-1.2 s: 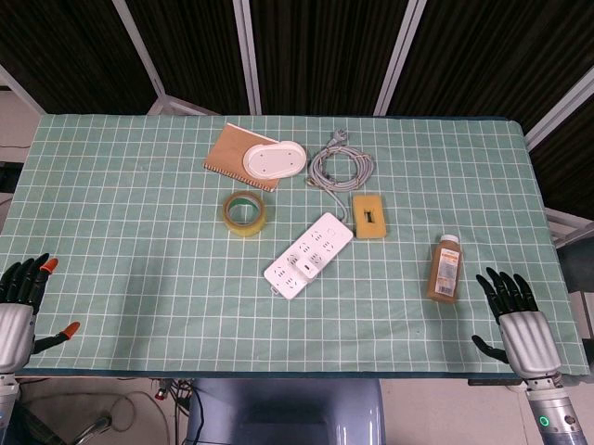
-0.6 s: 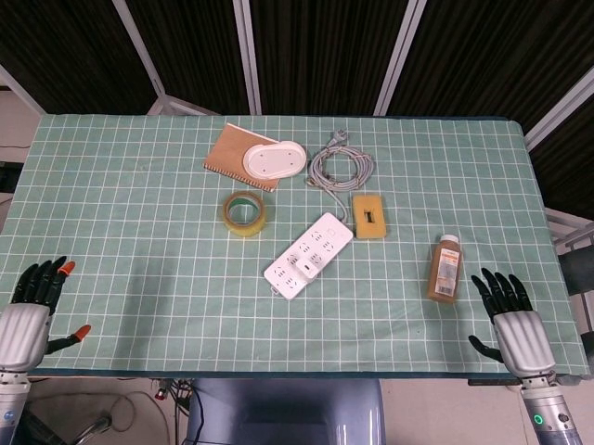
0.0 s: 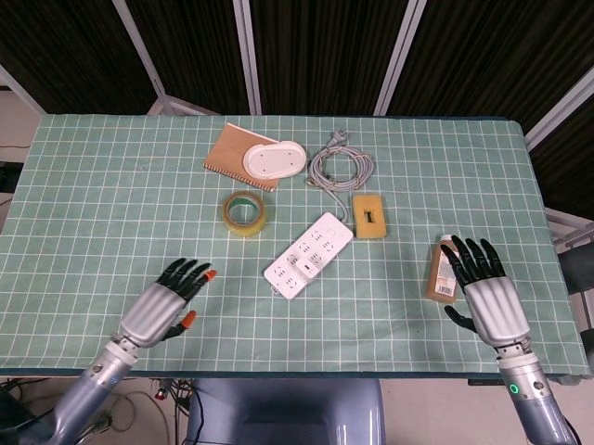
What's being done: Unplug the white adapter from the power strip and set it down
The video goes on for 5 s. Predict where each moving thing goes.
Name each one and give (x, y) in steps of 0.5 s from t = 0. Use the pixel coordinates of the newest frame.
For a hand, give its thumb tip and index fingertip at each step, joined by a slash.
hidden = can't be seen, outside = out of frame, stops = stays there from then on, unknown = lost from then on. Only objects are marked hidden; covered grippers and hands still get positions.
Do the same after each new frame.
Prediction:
left robot hand: (194, 312)/(215, 272) (262, 321)/(291, 291) (266, 321)/(293, 292) (270, 323)/(297, 295) (272, 323)/(299, 295) (274, 323)/(301, 295) stops
right robot hand: (445, 308)/(442, 245) (413, 285)/(396, 223) (385, 276)/(360, 218) (362, 275)/(331, 223) (345, 284)/(312, 242) (331, 287)/(302, 252) (323, 286)/(295, 252) (319, 283)/(294, 250) (318, 281)/(295, 250) stops

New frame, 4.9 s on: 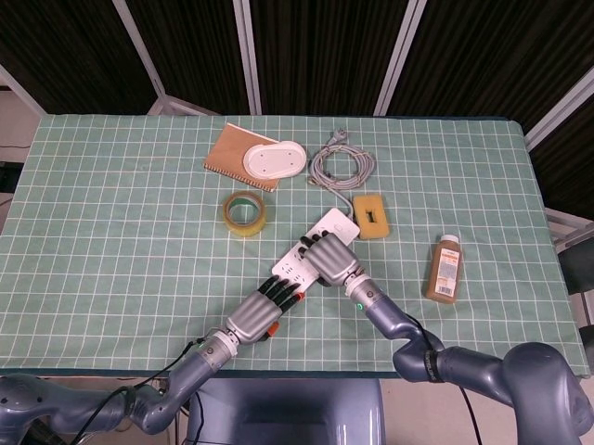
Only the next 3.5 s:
white adapter: hidden (313, 263) (313, 263) (315, 254) (332, 239) (371, 247) (407, 290) (420, 319)
left robot hand: (278, 324)/(303, 296) (279, 324)/(304, 296) (280, 325)/(305, 298) (280, 325)/(305, 296) (277, 305)/(298, 271) (238, 280)/(249, 235) (161, 295)/(156, 240) (120, 311)/(101, 247)
right robot hand: (318, 280)/(299, 249) (319, 279)/(301, 248) (319, 277)/(303, 245) (320, 269)/(304, 236) (332, 253)/(319, 219) (373, 246)/(361, 209) (418, 264)/(409, 217) (434, 290)/(432, 230)

